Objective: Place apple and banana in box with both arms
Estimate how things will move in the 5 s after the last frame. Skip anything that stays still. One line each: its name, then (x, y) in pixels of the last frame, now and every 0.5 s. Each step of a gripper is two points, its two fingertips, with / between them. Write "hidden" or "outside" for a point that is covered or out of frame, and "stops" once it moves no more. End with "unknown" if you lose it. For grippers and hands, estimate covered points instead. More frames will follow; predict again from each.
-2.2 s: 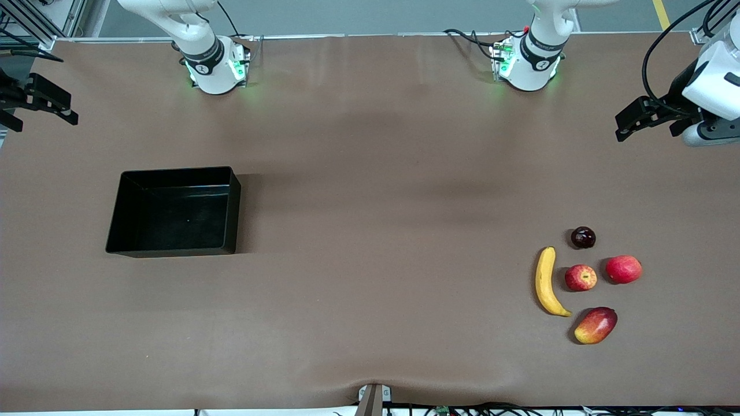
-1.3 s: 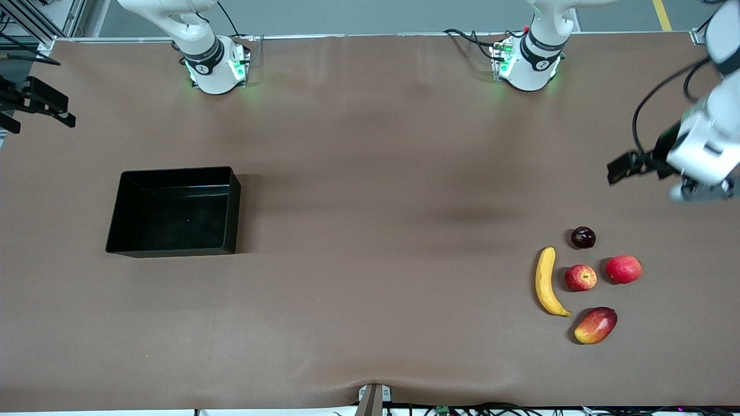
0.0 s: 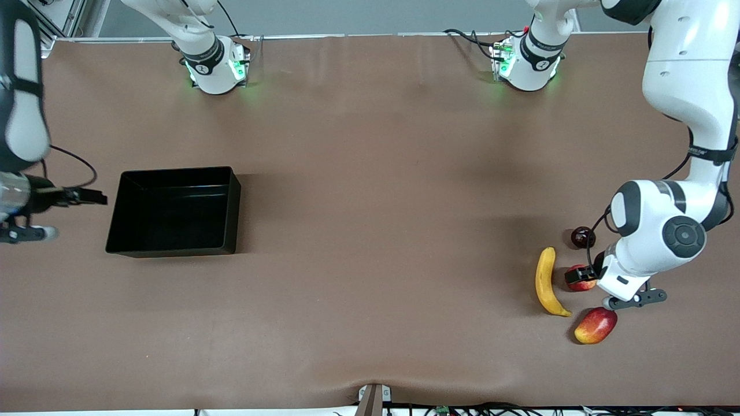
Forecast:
black box: (173, 211) (173, 211) (173, 211) (176, 207) (192, 202) (249, 206) (343, 213) (392, 221) (405, 221) stops
red-yellow apple: (580, 277) (580, 277) (581, 278) (587, 279) (595, 275) (588, 257) (558, 229) (492, 210) (446, 211) (433, 214) hidden
robot's left gripper: (571, 281)/(603, 274) (566, 281)/(595, 275) (572, 280)/(595, 276) (577, 284)/(598, 280) (586, 279)/(609, 274) (590, 258)/(616, 255) (547, 227)/(573, 223) (481, 205)/(505, 198) (433, 206)/(454, 200) (425, 214)/(445, 209) (422, 215)/(444, 211)
robot's right gripper: (68, 203)/(104, 201) (89, 212)/(119, 208) (114, 212)/(128, 210) (124, 209)/(125, 209) (130, 207)/(131, 207) (192, 210)/(193, 210) (284, 209)/(285, 208) (340, 211)/(341, 211) (347, 216)/(357, 217) (305, 226)/(338, 228) (226, 229)/(259, 237)

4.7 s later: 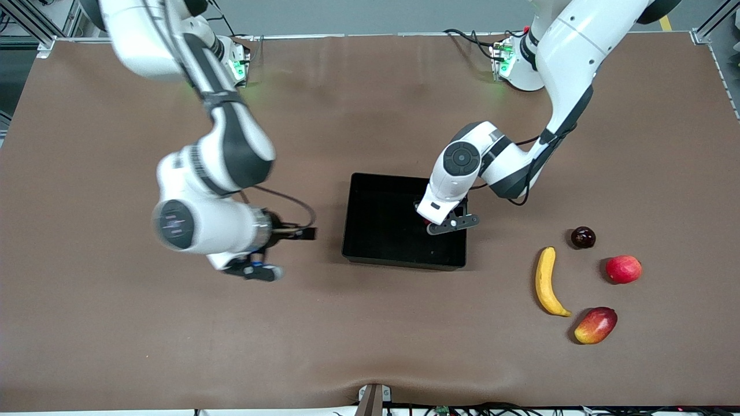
yellow banana: (549, 283) (549, 283) (549, 283) (549, 283) (549, 283) (555, 284) (542, 276) (487, 249) (411, 216) (394, 217) (385, 221)
robot's left gripper: (424, 215)/(444, 210) (419, 217)/(448, 211) (461, 231)/(495, 220) (528, 251)/(562, 243) (536, 274)/(566, 271) (542, 283)/(558, 282) (537, 278)/(550, 279) (472, 241)/(486, 243) (397, 205)/(410, 208) (380, 210)/(392, 213) (374, 217)/(385, 220)
robot's right gripper: (278, 228)/(312, 233) (190, 217)/(225, 225) (98, 184)/(136, 191) (48, 132)/(93, 141) (41, 136)/(88, 135) (31, 138)/(78, 137) (26, 140)/(74, 139) (19, 143)/(68, 143) stops

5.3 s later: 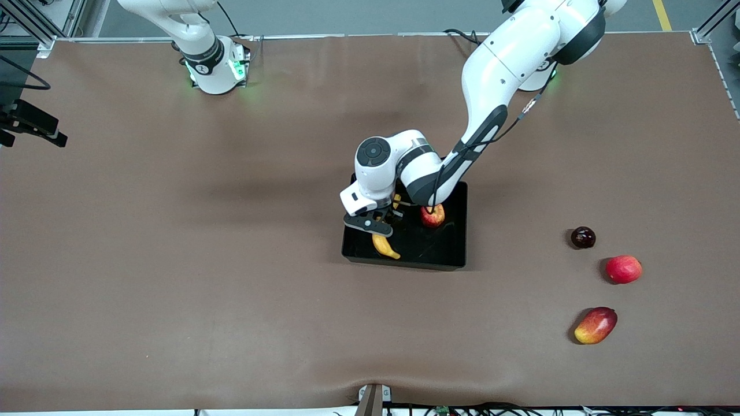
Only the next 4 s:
robot's left gripper: (375, 222)/(385, 224) (371, 225)/(396, 231) (422, 225)/(461, 224) (498, 224)/(543, 220) (554, 217)/(599, 207) (586, 194)/(634, 185) (606, 163)/(654, 155) (606, 153)/(655, 150) (608, 147)/(658, 145)

